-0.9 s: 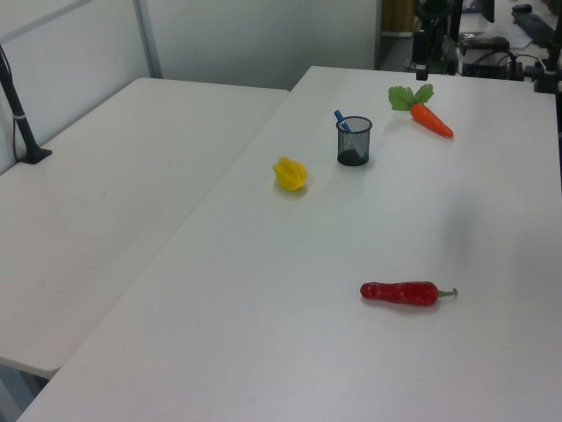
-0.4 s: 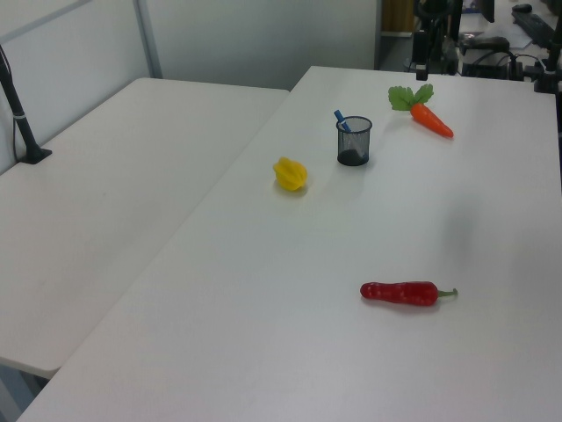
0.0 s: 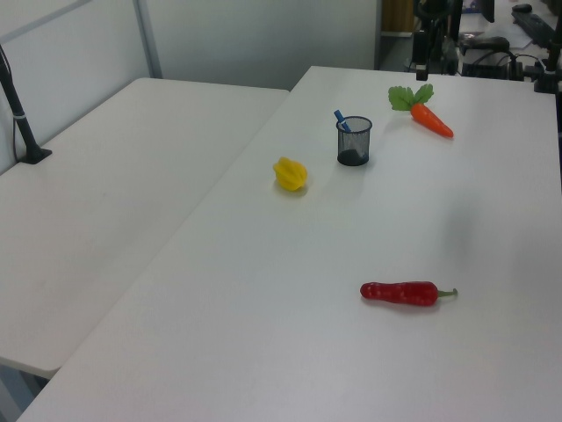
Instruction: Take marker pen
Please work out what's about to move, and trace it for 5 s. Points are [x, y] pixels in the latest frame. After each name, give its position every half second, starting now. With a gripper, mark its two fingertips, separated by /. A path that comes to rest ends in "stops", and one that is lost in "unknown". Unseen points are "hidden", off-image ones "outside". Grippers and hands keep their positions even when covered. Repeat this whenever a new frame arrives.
blue and white marker pen: [350, 135] [350, 135] [350, 135] [350, 135] [350, 135] [350, 135] [350, 135] [350, 125] [358, 82] [373, 98] [388, 147]
gripper: [435, 62]/[422, 80] [435, 62]/[422, 80] [408, 65]/[393, 82] [379, 74]/[362, 89] [360, 90]/[343, 104] [344, 108]/[333, 117] [338, 112]/[335, 115] [335, 102]/[332, 105] [346, 53]/[343, 56] [354, 74]/[351, 77] [364, 133]/[361, 136]

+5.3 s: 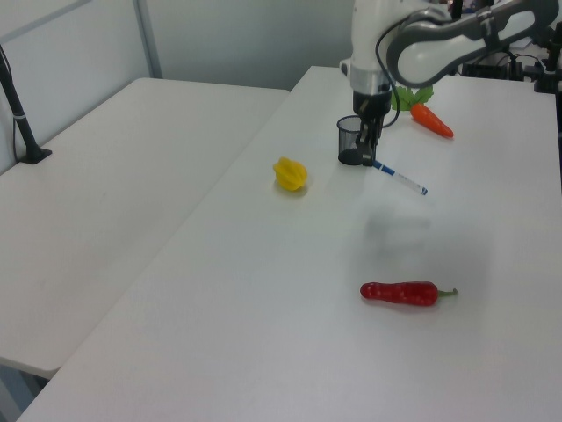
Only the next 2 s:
blue and white marker pen: [398, 176] [387, 209] stops
gripper: [370, 161]/[368, 165] [370, 166]/[365, 176] [383, 130]/[371, 151] [419, 81]/[407, 101] unknown

